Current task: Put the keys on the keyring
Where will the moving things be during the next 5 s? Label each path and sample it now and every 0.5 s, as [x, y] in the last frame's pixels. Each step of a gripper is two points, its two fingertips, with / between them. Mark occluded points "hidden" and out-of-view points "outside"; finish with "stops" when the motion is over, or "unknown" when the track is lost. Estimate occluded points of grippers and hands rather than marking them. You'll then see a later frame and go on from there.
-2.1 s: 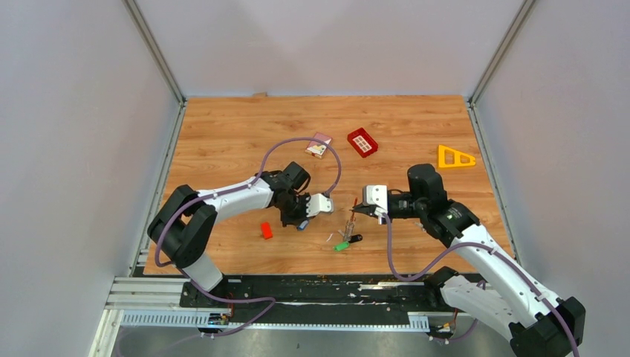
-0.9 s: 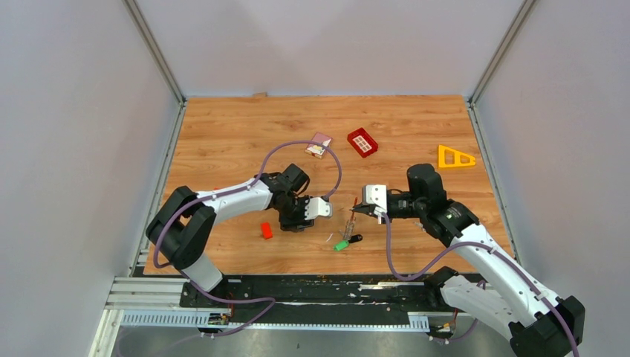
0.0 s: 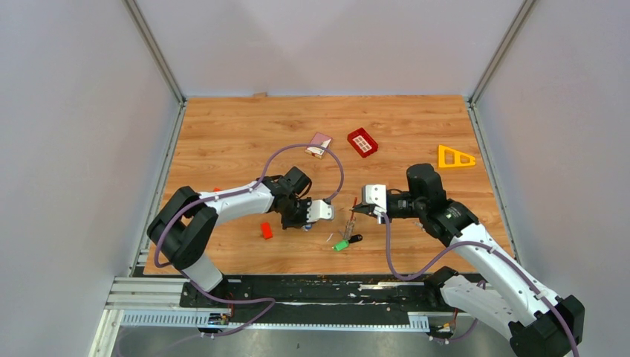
keyring with red grip, keys and green tag: [348, 230] [348, 230] [348, 230] [348, 230] [348, 230] [350, 230] [353, 233] [357, 238] stops
robot's left gripper: [300, 226]/[299, 228] [301, 226]/[300, 234] [305, 226]/[305, 234] [309, 225]/[309, 229] [311, 231]/[311, 231] [312, 225]/[312, 231] [314, 224]/[312, 238] [314, 231]/[313, 235] [313, 233]/[313, 233] [316, 228]/[314, 240] [319, 231]/[318, 238]
robot's right gripper: [352, 209]/[352, 209] [352, 210]/[352, 209] [352, 210]/[352, 209] [352, 210]/[352, 209] [352, 209]/[352, 209] [353, 210]/[353, 210] [362, 215]/[362, 214] [363, 218]/[363, 217] stops

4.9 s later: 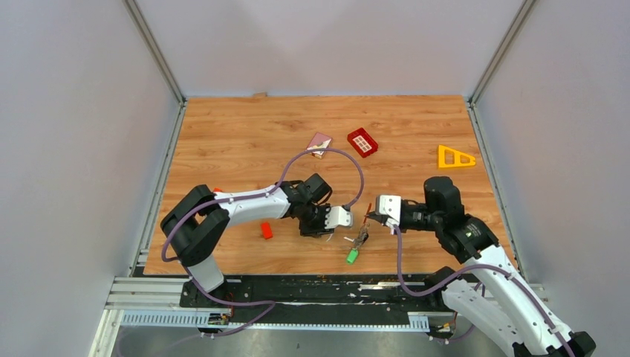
keyring with red grip, keys and green tag: [359, 238] [360, 238] [361, 239] [361, 239] [362, 239] [366, 237] [368, 237] stops
robot's left gripper: [318, 230]/[318, 237] [319, 234]/[318, 239] [318, 236]/[318, 236] [307, 221]/[307, 221] [312, 223]/[311, 235] [322, 227]/[320, 244] [322, 233]/[322, 234] [322, 230]/[321, 240] [328, 226]/[328, 242] [326, 227]/[326, 227] [319, 217]/[319, 217]
robot's right gripper: [367, 216]/[367, 215] [369, 218]/[369, 217] [369, 218]/[369, 217] [369, 217]/[369, 216] [370, 216]/[370, 215] [375, 216]/[375, 215] [375, 217]/[375, 216] [376, 216]/[376, 215] [381, 216]/[381, 216] stops

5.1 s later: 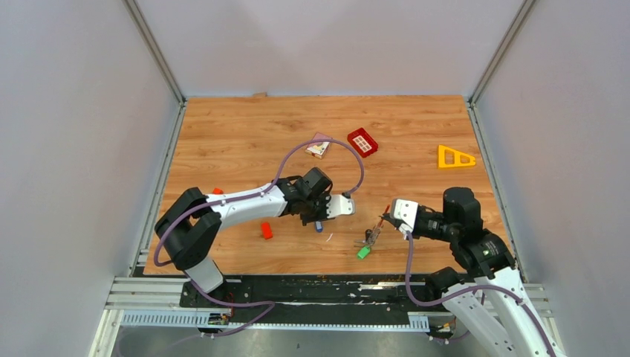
robot's left gripper: [318, 218]/[318, 218] [312, 220]/[312, 225] [306, 213]/[307, 226] [315, 217]/[316, 232] [314, 220]/[315, 225] [315, 221]/[315, 221] [316, 215]/[317, 222] [317, 214]/[318, 223] [317, 214]/[318, 223] [318, 217]/[318, 219] [318, 217]/[318, 217]

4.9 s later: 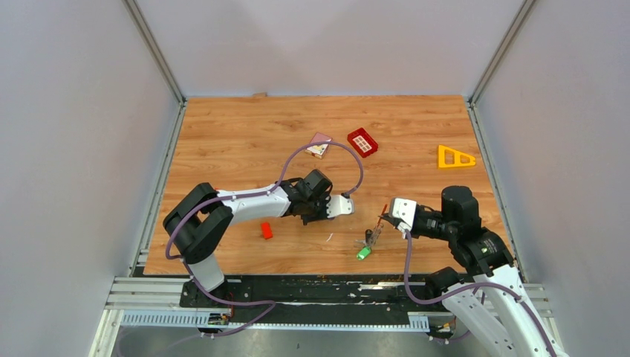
keyring with red grip, keys and green tag: [372, 236] [372, 236] [369, 237] [356, 231] [344, 224] [342, 227] [342, 226] [341, 222] stops
robot's left gripper: [318, 217]/[318, 217] [320, 217]/[320, 217] [321, 215]/[321, 215] [324, 205]/[324, 205] [330, 202]/[330, 202] [336, 202]/[336, 202] [334, 200]/[334, 200] [334, 206]/[334, 206] [331, 202]/[331, 202] stops
robot's right gripper: [381, 217]/[381, 216] [381, 217]/[381, 216] [376, 218]/[376, 217] [358, 208]/[358, 207] [344, 203]/[344, 202] [342, 202]/[342, 202] [341, 203]/[341, 202] [339, 204]/[340, 203] stops

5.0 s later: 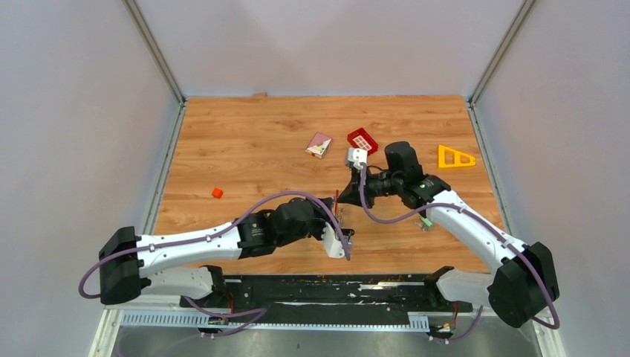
robot's left gripper: [332, 201]/[332, 201] [331, 203]/[331, 203] [332, 201]/[332, 201] [334, 201]/[334, 201] [336, 194]/[336, 194] [338, 194]/[337, 203] [332, 181]/[332, 194] [343, 194]/[342, 201] [342, 199]/[342, 203] stops

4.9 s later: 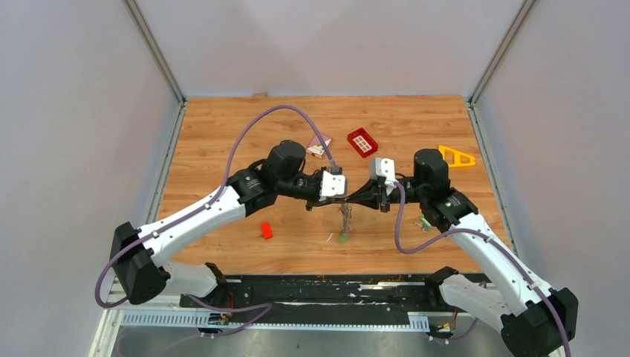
keyring with red grip, keys and green tag: [345, 218] [344, 216] [336, 211] [335, 216] [336, 217] [337, 217] [338, 214] [340, 206] [341, 206] [339, 207] [337, 218]
robot's left gripper: [345, 199]/[345, 201] [346, 200]/[346, 200] [336, 192]/[336, 192] [335, 199]/[335, 199] [337, 202]/[337, 202] [337, 202]/[337, 202] [335, 194]/[335, 202] [337, 184]/[337, 195] [342, 188]/[342, 190] [340, 186]/[340, 186] [338, 199]/[338, 199]
robot's right gripper: [346, 200]/[346, 199] [347, 199]/[347, 198] [347, 204]/[347, 197] [344, 200]/[345, 192] [342, 200]/[342, 196] [340, 200]/[340, 199] [342, 196]/[342, 195] [344, 184]/[344, 183] [344, 185]/[344, 184] [344, 186]/[344, 183] [348, 193]/[348, 182]

